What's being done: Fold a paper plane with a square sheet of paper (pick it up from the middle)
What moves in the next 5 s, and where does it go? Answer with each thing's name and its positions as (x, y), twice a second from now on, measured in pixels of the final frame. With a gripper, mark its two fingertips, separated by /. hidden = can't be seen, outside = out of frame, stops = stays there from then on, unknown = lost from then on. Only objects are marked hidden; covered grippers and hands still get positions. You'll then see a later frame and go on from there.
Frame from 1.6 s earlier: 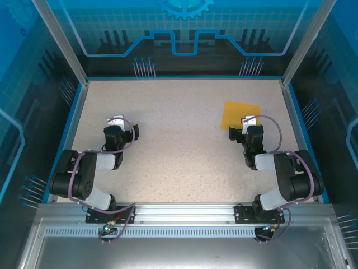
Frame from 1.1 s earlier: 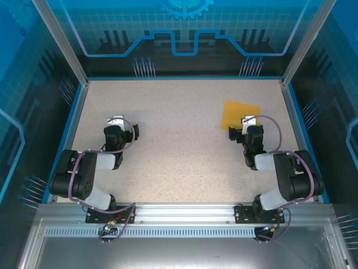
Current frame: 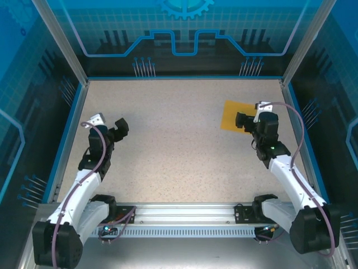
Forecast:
orange square paper sheet: (241, 117) (241, 117) (241, 117) (238, 119) (235, 122) (227, 123) (225, 124) (219, 128) (210, 134) (200, 140) (197, 144)
robot's left gripper: (102, 129)/(120, 120) (113, 130)/(129, 119) (129, 132)/(144, 124) (132, 134)/(146, 126) (132, 138)/(145, 130) (129, 148)/(143, 140) (138, 147)/(152, 139) (145, 148)/(159, 141) stops
robot's right gripper: (242, 113)/(263, 116) (221, 124)/(237, 128) (218, 113)/(232, 119) (214, 122)/(228, 127) (208, 127)/(222, 130) (202, 131)/(216, 133) (211, 122)/(225, 126) (211, 122)/(224, 126) (196, 133)/(209, 135) (195, 136)/(209, 139) (200, 137)/(213, 142)

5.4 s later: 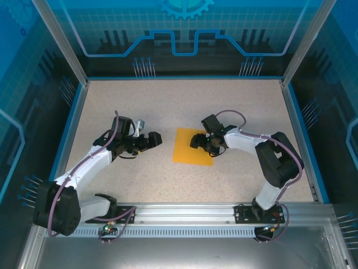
robot's left gripper: (148, 147)/(161, 141) (141, 144)/(156, 139) (137, 146)/(153, 140) (137, 146)/(153, 141) (144, 150)/(158, 144) (147, 149)/(161, 144) stops
robot's right gripper: (194, 146)/(208, 151) (193, 143)/(208, 145) (176, 155)/(188, 155) (183, 163)/(197, 160) (186, 149)/(205, 147) (187, 150)/(205, 147) (185, 151)/(203, 149) (186, 151)/(201, 150) (186, 150)/(202, 149) (186, 150)/(205, 149) (188, 150)/(202, 149)

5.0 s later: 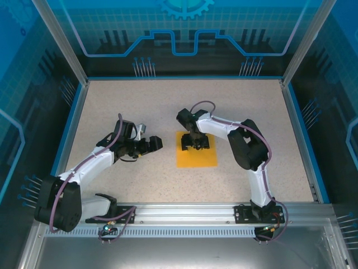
orange square paper sheet: (196, 149) (196, 149) (194, 147) (181, 144) (186, 151) (190, 153) (188, 155) (187, 155) (185, 151) (184, 149) (184, 148)
robot's left gripper: (148, 151)/(162, 146) (148, 151)/(162, 146) (147, 152)/(162, 146) (147, 151)/(162, 146) (150, 152)/(164, 147) (155, 154)/(168, 149) (157, 154)/(171, 149) (157, 155)/(171, 150) (158, 151)/(172, 146) stops
robot's right gripper: (188, 150)/(202, 149) (190, 150)/(200, 149) (188, 148)/(193, 148) (179, 143)/(183, 144) (189, 150)/(194, 152) (194, 150)/(199, 152) (192, 158)/(199, 160) (188, 157)/(194, 159) (186, 150)/(190, 152) (186, 149)/(190, 152) (182, 141)/(186, 143)

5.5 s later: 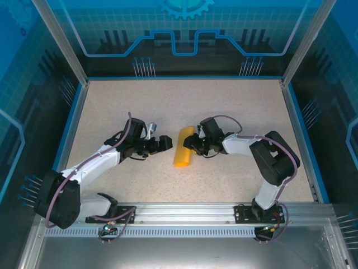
orange square paper sheet: (184, 146) (187, 148) (187, 147) (180, 138) (181, 142) (182, 145) stops
robot's left gripper: (158, 150)/(172, 145) (158, 150)/(172, 145) (158, 150)/(172, 145) (158, 150)/(172, 145) (158, 150)/(172, 145) (157, 151)/(170, 146) (153, 149)/(167, 144) (153, 149)/(165, 144) (154, 149)/(165, 144) (160, 149)/(165, 147) (172, 144)/(172, 144)
robot's right gripper: (184, 146)/(189, 149) (188, 148)/(197, 151) (188, 147)/(193, 150) (181, 139)/(185, 142) (185, 146)/(193, 150) (186, 147)/(196, 151) stops

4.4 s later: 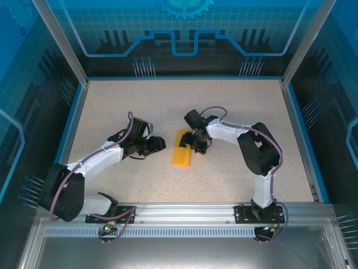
robot's left gripper: (157, 149)/(164, 146) (171, 144)/(171, 144) (177, 143)/(177, 143) (178, 146)/(178, 146) stops
robot's right gripper: (184, 148)/(196, 152) (184, 148)/(196, 152) (184, 148)/(196, 152) (184, 148)/(196, 152) (184, 148)/(196, 152) (192, 140)/(196, 142) (184, 149)/(184, 149) (188, 155)/(188, 155) (187, 154)/(187, 154) (188, 160)/(188, 160) (186, 162)/(186, 162)

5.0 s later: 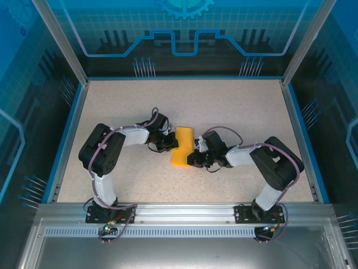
robot's right gripper: (186, 163)/(186, 163) (187, 163)/(187, 163) (188, 165)/(188, 165) (188, 151)/(188, 151) (190, 153)/(190, 153) (191, 148)/(191, 148) (191, 145)/(191, 145) (191, 143)/(191, 143) (191, 139)/(191, 139) (192, 139)/(192, 139) (192, 134)/(192, 134)

